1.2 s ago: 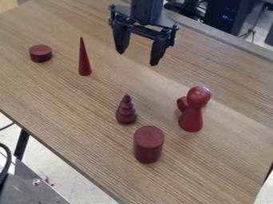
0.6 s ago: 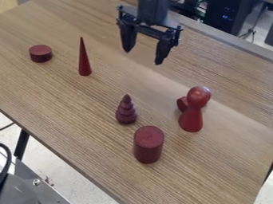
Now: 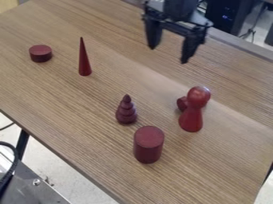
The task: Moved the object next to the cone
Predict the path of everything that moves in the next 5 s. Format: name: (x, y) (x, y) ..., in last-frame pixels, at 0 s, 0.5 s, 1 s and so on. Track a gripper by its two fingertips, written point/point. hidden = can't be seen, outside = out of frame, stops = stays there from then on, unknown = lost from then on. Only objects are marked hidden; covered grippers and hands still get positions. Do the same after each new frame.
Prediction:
red wooden pawn figure: (194, 109) (194, 109) (194, 109) (195, 111) (198, 113) (201, 115) (197, 110) (180, 85) (160, 61) (146, 55) (132, 48)
black robot gripper: (152, 49)/(183, 63) (168, 62)/(200, 78) (176, 75)/(209, 91) (182, 88)/(215, 104) (188, 99)/(218, 114) (191, 104)/(215, 116) (187, 99)/(211, 111) (170, 76)/(194, 86) (149, 53)/(173, 62) (135, 47)/(158, 55) (121, 42)/(144, 47)

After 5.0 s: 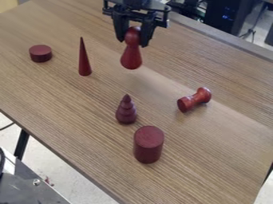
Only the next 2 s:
red wooden pawn figure: (132, 48) (117, 51) (112, 57) (114, 58) (116, 60)
black robot gripper: (121, 42)/(144, 47) (106, 45)/(128, 49) (101, 51)/(123, 53) (101, 44)/(128, 48) (100, 36)/(133, 43)

